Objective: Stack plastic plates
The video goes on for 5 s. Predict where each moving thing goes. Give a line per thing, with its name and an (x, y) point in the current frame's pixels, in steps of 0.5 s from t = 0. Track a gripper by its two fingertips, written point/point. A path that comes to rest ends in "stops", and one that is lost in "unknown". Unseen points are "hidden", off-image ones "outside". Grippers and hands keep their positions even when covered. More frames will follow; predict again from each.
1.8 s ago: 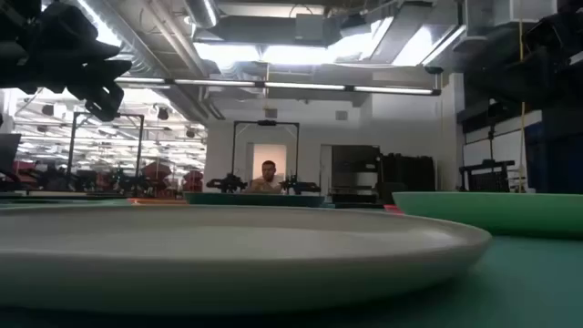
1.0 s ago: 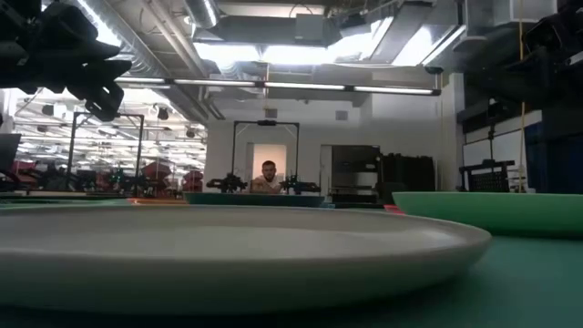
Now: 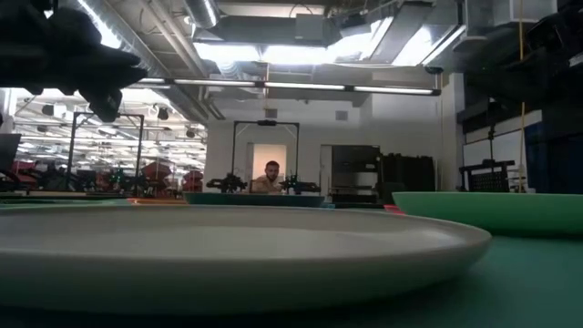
robot's left gripper: (145, 73)/(140, 63) (156, 81)/(154, 74) (157, 76)/(156, 70) (156, 63)/(153, 57) (162, 67)/(158, 60) (170, 66)/(166, 60) (185, 64)/(182, 58) (202, 65)/(201, 60) (211, 74)/(211, 69) (219, 78)/(218, 74) (220, 79)/(219, 74)
robot's right gripper: (469, 82)/(469, 82) (469, 74)/(469, 74) (457, 72)/(457, 72) (423, 82)/(423, 82) (369, 98)/(369, 98) (354, 115)/(354, 115) (352, 108)/(352, 109) (354, 109)/(353, 115) (365, 113)/(362, 117) (398, 151)/(394, 150) (417, 178)/(411, 175)

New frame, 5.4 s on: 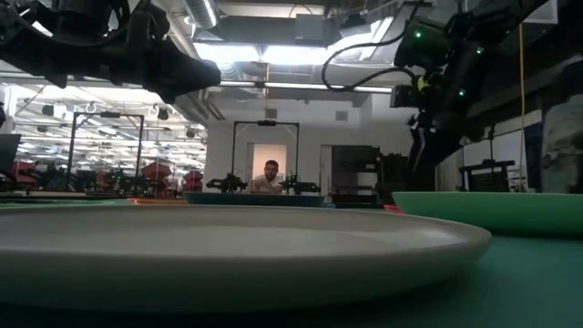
light green plate: (516, 214) (516, 214) (516, 214) (516, 214) (512, 214) (496, 211) (470, 175) (414, 86) (329, 88) (259, 117) (213, 163)
robot's right gripper: (411, 176)/(406, 173) (392, 167)/(385, 165) (420, 191)/(413, 187) (421, 189)/(414, 190) (427, 209)/(420, 209) (427, 210)/(426, 210) (408, 159)/(407, 159) (367, 121)/(367, 121) (324, 113)/(324, 113) (286, 138)/(286, 138) (276, 159)/(276, 162)

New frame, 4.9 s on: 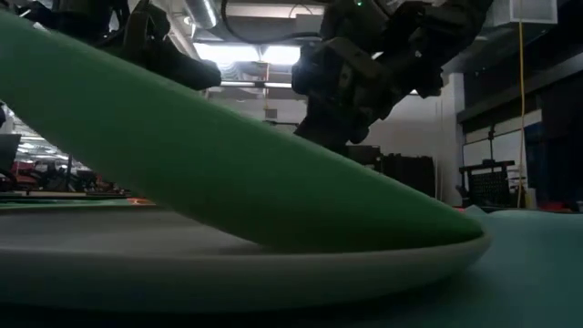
light green plate: (217, 142) (209, 202) (215, 197) stops
robot's right gripper: (278, 162)/(278, 163) (275, 145)/(276, 156) (304, 132)/(306, 138) (311, 148)/(318, 151) (312, 163)/(324, 167) (306, 191)/(319, 194) (307, 206)/(319, 209) (311, 207)/(315, 208) (311, 201)/(311, 201) (314, 176)/(314, 176) (321, 133)/(321, 133)

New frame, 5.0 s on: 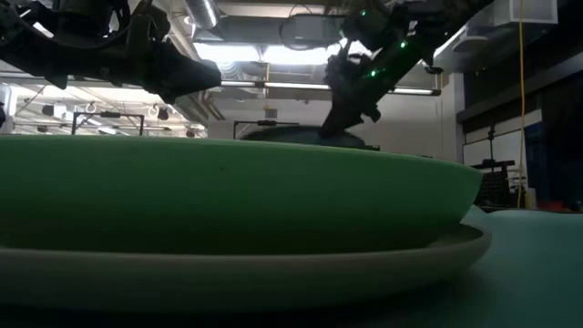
dark teal plate: (302, 145) (279, 121) (235, 128) (200, 151) hidden hidden hidden hidden hidden hidden hidden
robot's left gripper: (220, 80)/(220, 76) (220, 80)/(220, 76) (220, 79)/(220, 75) (220, 79)/(220, 75) (220, 79)/(220, 75) (220, 80)/(219, 76) (218, 107)/(219, 104) (225, 143)/(227, 142) (214, 136)/(216, 135) (208, 130)/(211, 129) (187, 149)/(192, 148)
robot's right gripper: (321, 133)/(321, 133) (301, 112)/(301, 112) (261, 123)/(261, 123) (254, 152)/(256, 154) (269, 105)/(274, 112) (288, 114)/(294, 116) (301, 139)/(307, 139) (292, 121)/(298, 121) (295, 130)/(300, 131) stops

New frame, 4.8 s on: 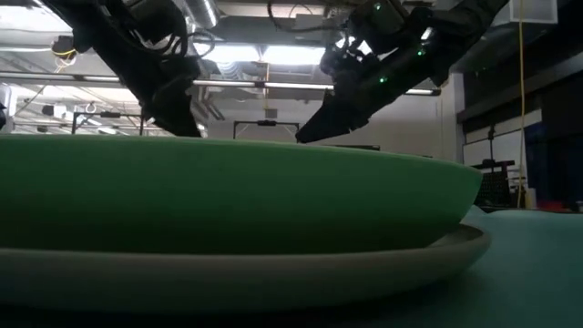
orange-brown plate: hidden hidden hidden hidden hidden hidden hidden hidden hidden (20, 36) (86, 43)
robot's left gripper: (196, 142)/(200, 141) (172, 158)/(174, 154) (83, 160)/(72, 145) outside outside outside outside outside outside outside (134, 86)/(133, 85)
robot's right gripper: (298, 136)/(302, 139) (296, 129)/(298, 131) (299, 128)/(300, 130) stops

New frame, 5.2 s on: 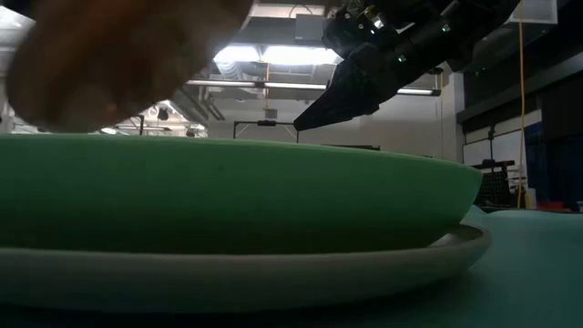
orange-brown plate: (129, 47) (226, 58) (253, 92) (180, 87) hidden hidden hidden hidden hidden hidden hidden
robot's left gripper: (170, 94)/(170, 93) (220, 94)/(220, 93) (237, 125)/(237, 125) (210, 145)/(210, 144) (215, 164)/(212, 159) (160, 151)/(153, 141) (61, 190)/(57, 190) (62, 190)/(59, 190) (59, 206)/(55, 209) (54, 215)/(51, 218) (54, 216)/(54, 216)
robot's right gripper: (297, 124)/(297, 127) (298, 126)/(298, 128) (315, 138)/(314, 138) stops

